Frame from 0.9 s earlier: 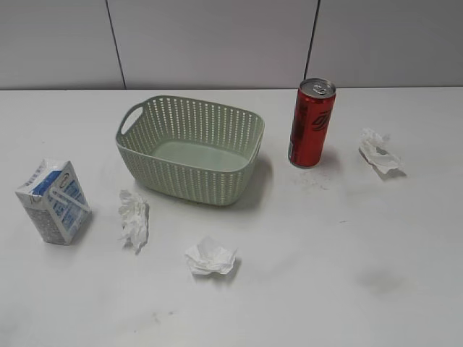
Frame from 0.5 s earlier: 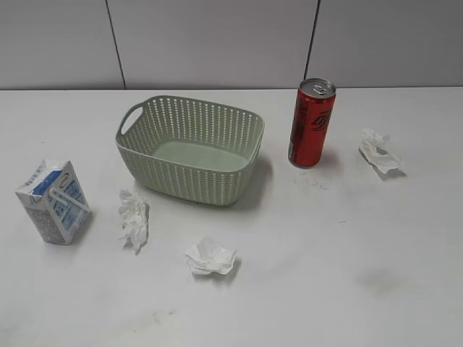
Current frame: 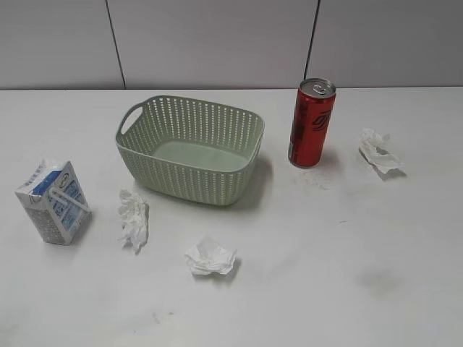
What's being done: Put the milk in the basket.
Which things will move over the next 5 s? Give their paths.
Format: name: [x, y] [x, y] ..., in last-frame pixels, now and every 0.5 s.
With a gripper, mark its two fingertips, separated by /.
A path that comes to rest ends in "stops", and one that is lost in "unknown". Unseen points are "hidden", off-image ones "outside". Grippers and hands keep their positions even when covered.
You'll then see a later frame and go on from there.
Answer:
blue and white milk carton: [53, 202] [53, 202] [53, 202] [53, 202] [53, 202] [53, 202] [53, 203] [49, 204] [41, 203] [46, 139] [88, 71]
robot's left gripper: outside outside outside outside outside/[13, 136] [8, 164]/[57, 174] [31, 190]/[75, 199] [40, 209]/[73, 216] [42, 218]/[65, 222] [36, 146]/[60, 150] [91, 48]/[115, 48]

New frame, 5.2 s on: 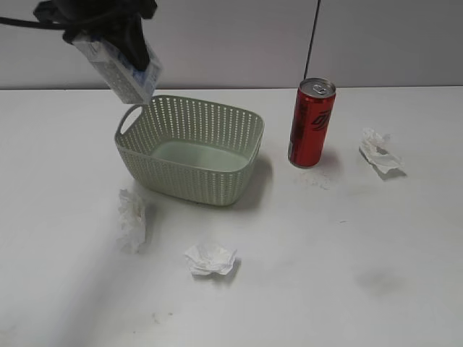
blue and white milk carton: [117, 65] [142, 95] [167, 124] [179, 138] stops
robot's left gripper: [125, 67]/[147, 68] [157, 126]/[176, 128] [173, 149]/[192, 152] [169, 143]/[204, 153] [136, 33]/[178, 48] outside outside outside stops

